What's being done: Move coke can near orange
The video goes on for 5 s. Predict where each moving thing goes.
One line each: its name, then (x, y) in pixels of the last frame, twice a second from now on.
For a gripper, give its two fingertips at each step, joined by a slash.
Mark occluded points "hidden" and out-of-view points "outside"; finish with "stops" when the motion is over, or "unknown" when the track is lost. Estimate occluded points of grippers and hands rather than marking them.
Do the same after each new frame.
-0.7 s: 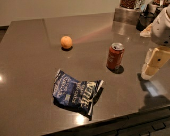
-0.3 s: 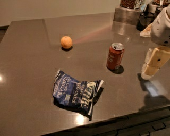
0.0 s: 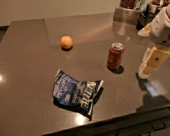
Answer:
red coke can: (115, 56) (115, 56) (115, 56) (115, 56) (115, 57) (114, 57) (113, 57) (107, 54) (97, 52) (89, 46) (86, 44)
robot gripper: (142, 76)/(139, 33) (134, 73)/(133, 34) (127, 70)/(128, 35) (123, 68)/(126, 36) (119, 66)/(123, 39) (115, 63)/(120, 43) (112, 60)/(116, 47) (106, 57)/(111, 44) (97, 54)/(101, 41) (88, 48)/(92, 35) (84, 46)/(88, 33)

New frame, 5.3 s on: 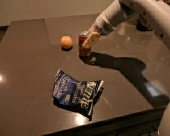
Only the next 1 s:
red coke can: (85, 44) (83, 46) (80, 45)
robot gripper: (84, 46)/(87, 33) (82, 48)/(86, 35) (78, 48)/(82, 36)

